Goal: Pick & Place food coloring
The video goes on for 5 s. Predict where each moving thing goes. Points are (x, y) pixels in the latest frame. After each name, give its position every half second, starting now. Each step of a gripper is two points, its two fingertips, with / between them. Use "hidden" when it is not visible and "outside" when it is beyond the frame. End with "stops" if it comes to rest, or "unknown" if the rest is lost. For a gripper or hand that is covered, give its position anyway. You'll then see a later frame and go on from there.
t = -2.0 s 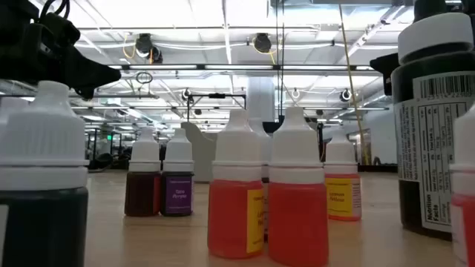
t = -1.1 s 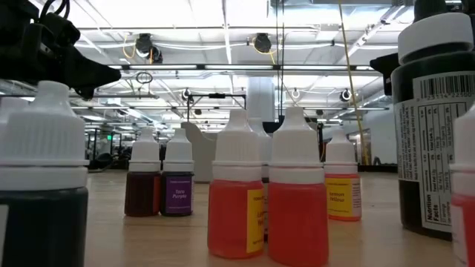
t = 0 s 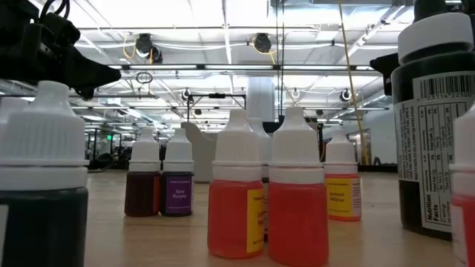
robot's left gripper: (123, 77)/(122, 76) (123, 77)/(122, 76) (123, 77)/(122, 76) (123, 77)/(122, 76) (123, 77)/(122, 76) (124, 69)/(123, 67) (125, 67)/(123, 64) (125, 74)/(123, 72) stops
robot's right gripper: (375, 78)/(375, 78) (375, 78)/(375, 78) (375, 77)/(375, 77) (375, 77)/(375, 77) (375, 77)/(375, 77) (375, 73)/(375, 73) (374, 63)/(374, 63) (381, 8)/(381, 8) outside outside outside

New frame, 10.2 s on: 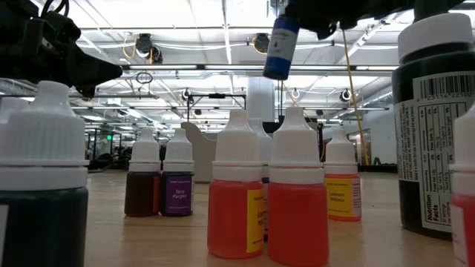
blue food coloring bottle: (282, 42) (250, 62) (219, 83) (213, 101) (213, 119) (202, 139) stops
robot's right gripper: (281, 11)/(278, 18) (248, 22)/(249, 27) (212, 56)/(216, 60) (209, 92)/(214, 94) (211, 102)/(215, 104) (196, 124)/(201, 125) (198, 127)/(204, 128) (198, 129)/(204, 130) (195, 124)/(204, 125) (210, 81)/(217, 84) (310, 23)/(308, 29)

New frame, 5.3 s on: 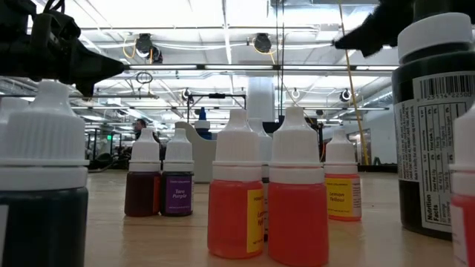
robot's left gripper: (127, 69)/(126, 67) (128, 69)/(127, 68) (124, 49)/(122, 46) (141, 57)/(139, 55) (159, 61)/(158, 59) (162, 57)/(161, 54) (161, 58)/(161, 56) stops
robot's right gripper: (337, 43)/(337, 43) (342, 79)/(342, 79) (345, 79)/(345, 79) (342, 84)/(342, 84) (342, 71)/(342, 71) (347, 40)/(347, 40) (357, 5)/(357, 6) outside outside outside/(453, 40) outside/(432, 77)

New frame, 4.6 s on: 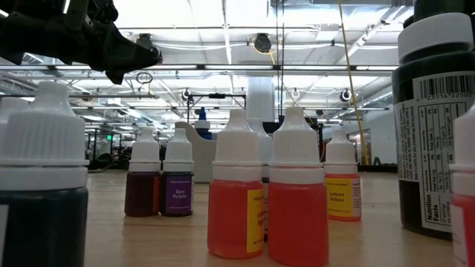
green food coloring bottle: hidden hidden hidden (380, 72) (328, 85) (308, 58) (280, 30) (225, 80) (200, 119) (201, 133) (200, 141)
robot's right gripper: outside/(454, 42) outside/(435, 74) outside (399, 25)/(377, 38) (319, 58)/(314, 63) (302, 27)/(299, 34) (273, 3)/(273, 11) (213, 64)/(217, 68) (192, 97)/(196, 99) (191, 118)/(195, 119) (188, 126)/(193, 127)

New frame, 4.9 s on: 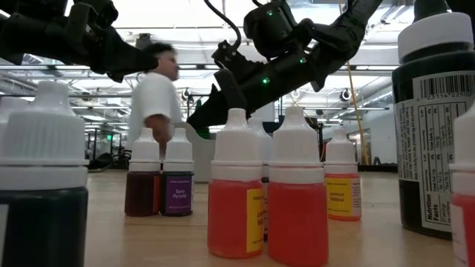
robot's left gripper: (161, 64)/(160, 63) (161, 64)/(160, 63) (161, 64)/(160, 63) (161, 64)/(160, 63) (161, 66)/(160, 64) (160, 68)/(159, 66) (161, 71)/(161, 69) (188, 29)/(188, 28) (287, 11)/(288, 9) outside outside
robot's right gripper: (188, 126)/(193, 127) (188, 126)/(193, 126) (186, 123)/(192, 124) (184, 118)/(193, 121) (217, 52)/(223, 58) outside (349, 42)/(349, 42) (344, 62)/(344, 62) (343, 68)/(343, 68) (349, 62)/(349, 62) (350, 65)/(350, 65)

